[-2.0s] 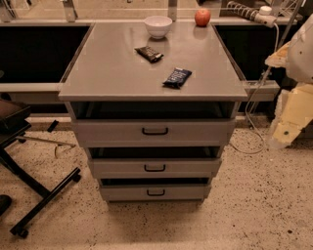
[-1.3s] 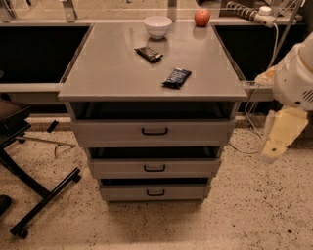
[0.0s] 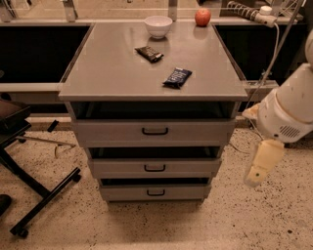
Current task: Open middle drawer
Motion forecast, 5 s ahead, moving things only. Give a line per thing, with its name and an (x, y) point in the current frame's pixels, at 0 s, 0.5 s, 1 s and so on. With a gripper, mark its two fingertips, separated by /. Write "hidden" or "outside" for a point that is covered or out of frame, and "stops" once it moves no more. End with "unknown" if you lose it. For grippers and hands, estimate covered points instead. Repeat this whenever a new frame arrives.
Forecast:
black rolling stand with brown bag: (27, 164) (27, 164) (27, 164) (27, 164) (27, 164) (30, 164) (34, 165) stops
robot gripper: (243, 114)/(251, 185) (241, 144)/(240, 210) (222, 163)/(218, 221) (207, 175)/(203, 229) (211, 173)/(205, 227) (212, 174)/(204, 228) (213, 174)/(203, 228) (206, 171)/(196, 223) (199, 168)/(188, 217) (194, 163)/(183, 209) (191, 156)/(181, 200)

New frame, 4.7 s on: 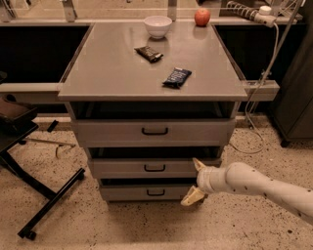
gray drawer with black handle: (155, 163) (155, 163) (155, 163) (155, 163) (155, 164) (155, 169) (155, 173) (155, 174) (155, 176) (155, 177) (155, 180)
robot gripper: (194, 159)/(182, 204) (190, 154)/(180, 198) (188, 153)/(181, 197) (186, 154)/(183, 198) (185, 155)/(185, 199) (185, 166)/(190, 211) (185, 173)/(193, 216) (184, 175)/(192, 219) (184, 177)/(192, 222) (184, 179)/(191, 224) (184, 184)/(189, 230)

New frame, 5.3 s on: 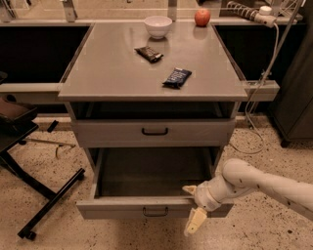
gray drawer with black handle: (155, 184) (155, 184) (155, 185) (155, 188) (155, 189) (155, 192) (155, 195) (155, 196) (155, 198) (155, 201) (155, 203)
robot gripper: (183, 188)/(187, 234) (182, 191)/(186, 239) (182, 193)/(186, 242) (183, 199)/(185, 248) (182, 201)/(184, 248) (182, 206)/(185, 248) (181, 212)/(187, 248) (180, 214)/(187, 248) (180, 217)/(187, 248) (177, 223)/(187, 248) (177, 226)/(187, 248)

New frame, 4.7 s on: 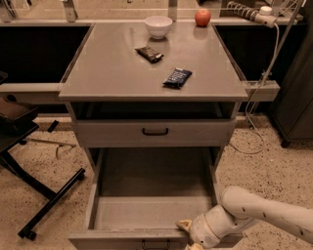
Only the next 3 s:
gray drawer with black handle: (155, 201) (155, 204) (155, 209) (155, 209) (155, 211) (155, 213) (155, 215)
robot gripper: (177, 223)/(187, 248) (177, 228)/(188, 248) (177, 237)/(188, 248) (176, 237)/(188, 248) (176, 239)/(188, 248) (177, 242)/(189, 248) (177, 245)/(189, 248)

